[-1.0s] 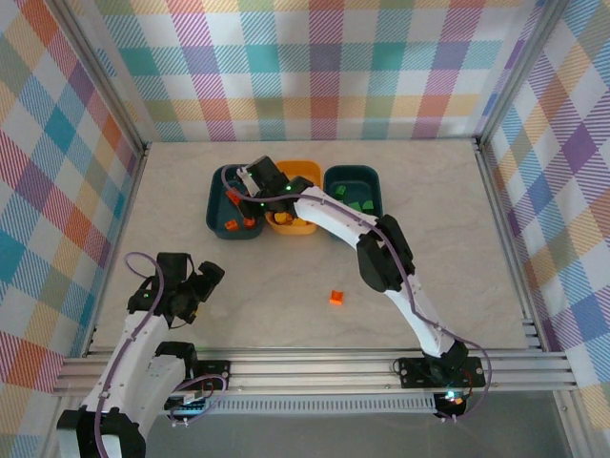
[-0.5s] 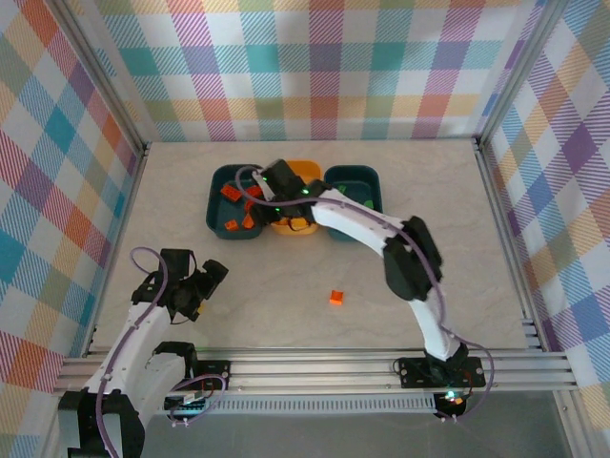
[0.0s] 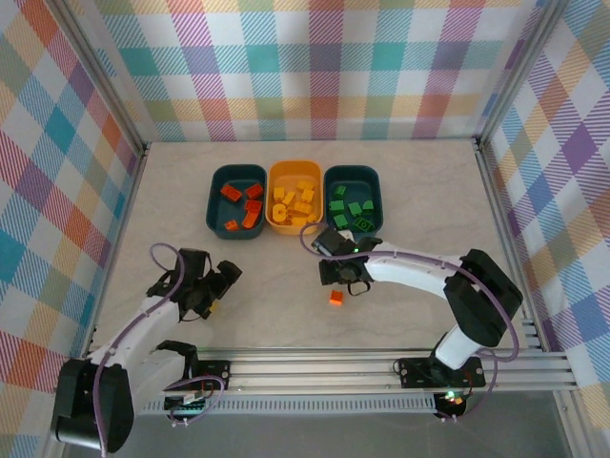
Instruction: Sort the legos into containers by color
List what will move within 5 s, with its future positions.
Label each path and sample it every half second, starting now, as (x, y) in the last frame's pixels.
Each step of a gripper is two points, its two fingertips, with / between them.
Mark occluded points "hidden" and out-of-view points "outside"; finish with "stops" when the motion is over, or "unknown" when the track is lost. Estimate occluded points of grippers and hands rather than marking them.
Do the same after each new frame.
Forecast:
small orange lego brick: (336, 298) (336, 298) hidden hidden hidden (252, 214) (252, 213) (252, 211) stops
robot's left gripper: (217, 301)/(238, 276) (217, 302)/(244, 282) (217, 301)/(244, 280) (204, 287)/(218, 257) (204, 305)/(215, 273) (204, 299)/(215, 267) (180, 252)/(194, 221) (167, 234)/(199, 217) (183, 239)/(216, 232) (187, 234)/(219, 228) (187, 234)/(219, 228)
robot's right gripper: (328, 273)/(350, 270) (326, 298)/(349, 298) (328, 298)/(338, 298) (274, 235)/(283, 233) (235, 199)/(246, 196) (242, 206)/(260, 200) (297, 218)/(328, 200) (335, 211)/(371, 201) (372, 216)/(408, 205) (388, 239)/(421, 231) (414, 206)/(447, 209)

